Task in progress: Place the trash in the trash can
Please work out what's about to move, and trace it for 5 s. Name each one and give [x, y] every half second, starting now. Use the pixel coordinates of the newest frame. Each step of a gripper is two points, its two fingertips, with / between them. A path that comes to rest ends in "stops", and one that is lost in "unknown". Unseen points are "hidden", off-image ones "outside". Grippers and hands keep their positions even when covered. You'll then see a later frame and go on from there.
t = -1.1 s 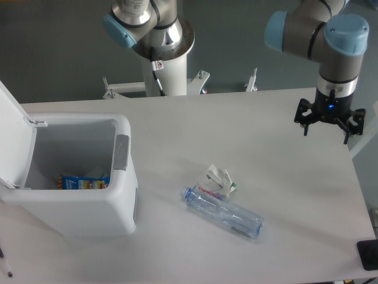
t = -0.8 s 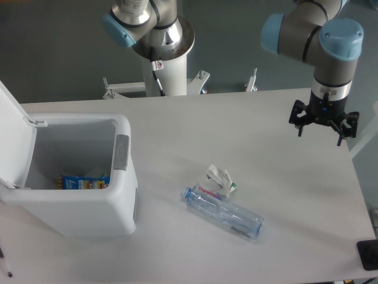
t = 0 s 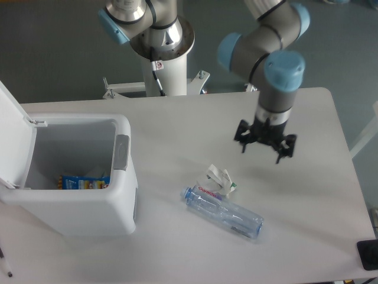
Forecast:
crumpled white wrapper: [218, 180] [218, 180] [217, 181] [223, 166] [202, 157] [181, 147] [91, 144] [73, 182] [71, 186] stops
gripper: [278, 157]/[246, 149] [253, 188]/[223, 180] [227, 189]/[226, 188] [235, 171]/[235, 171] [245, 170]/[245, 170] [210, 151]/[210, 151] [119, 150]/[100, 141] [123, 153]/[79, 133] [240, 160]/[203, 158] [270, 172]/[246, 189] [272, 197]/[253, 221]

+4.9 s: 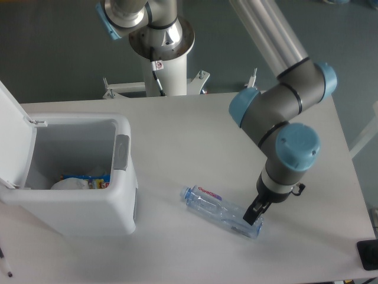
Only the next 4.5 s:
clear plastic bottle: [223, 212] [223, 212] [223, 212] [226, 211] [241, 224] [238, 236] [178, 215] [109, 182] [107, 181] [106, 179]
gripper: [273, 195]/[253, 218] [268, 205]/[248, 229] [265, 211]/[246, 235] [261, 221]/[250, 235] [275, 231]/[265, 243] [302, 274]/[285, 282] [203, 235]/[175, 225] [78, 182]/[50, 164] [75, 181]/[28, 146] [239, 188]/[188, 170]

